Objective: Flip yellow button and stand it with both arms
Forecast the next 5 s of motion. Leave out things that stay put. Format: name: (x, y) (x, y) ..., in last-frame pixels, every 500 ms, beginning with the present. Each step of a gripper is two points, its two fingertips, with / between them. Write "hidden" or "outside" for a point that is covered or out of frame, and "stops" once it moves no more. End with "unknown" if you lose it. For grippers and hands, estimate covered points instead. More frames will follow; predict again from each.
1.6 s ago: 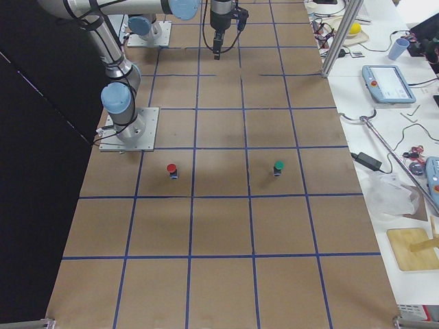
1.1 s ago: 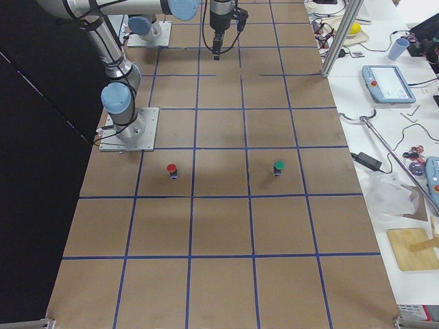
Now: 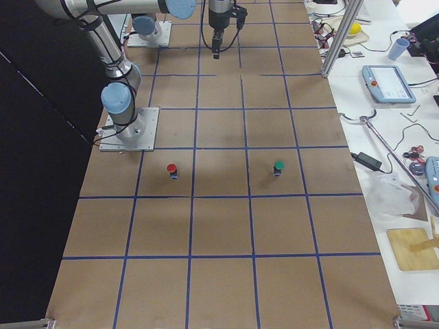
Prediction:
robot's left gripper: outside outside outside outside outside/(223, 2) (233, 3)/(222, 7) (233, 6)/(222, 10) (233, 7)/(223, 10) (230, 8)/(225, 10) (230, 7)/(226, 8) (232, 4)/(229, 5)
robot's right gripper: (220, 45)/(216, 59) (219, 45)/(216, 58) (219, 44)/(215, 58) (217, 38)/(213, 53) (213, 37)/(209, 51) (213, 38)/(208, 52) (210, 43)/(205, 57) stops

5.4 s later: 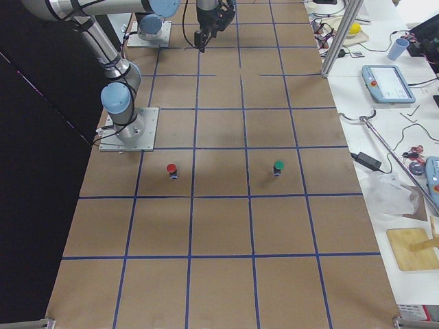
robot's left gripper: (234, 4)/(231, 5) outside outside outside outside outside outside outside outside outside outside
robot's right gripper: (214, 39)/(203, 52) (228, 23)/(211, 34) (238, 5)/(219, 16) outside/(223, 1) outside outside outside outside outside outside (250, 8)/(242, 14)

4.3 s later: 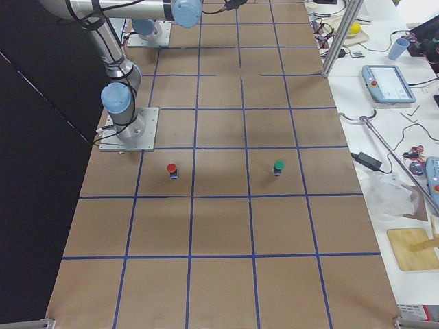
yellow push button: hidden hidden hidden (223, 82) (218, 119) (221, 138) (225, 155) (228, 165) stops
robot's right gripper: outside outside/(241, 1) (246, 33)/(239, 40) (232, 78)/(227, 86) (226, 113)/(224, 120) (227, 136)/(226, 143) (232, 147)/(232, 155) (234, 159)/(235, 166) (233, 159)/(234, 166) stops

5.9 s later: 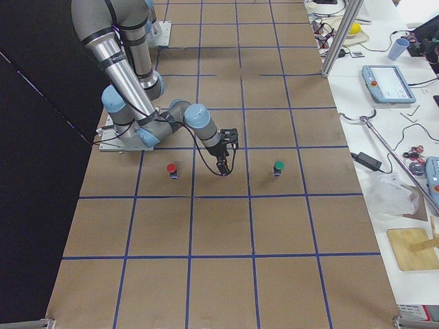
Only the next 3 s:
robot's right gripper: (227, 156)/(228, 173) (228, 155)/(227, 173) (228, 148)/(227, 167) (229, 129)/(226, 147) (223, 101)/(217, 119) (221, 66)/(213, 81) (215, 44)/(209, 57)

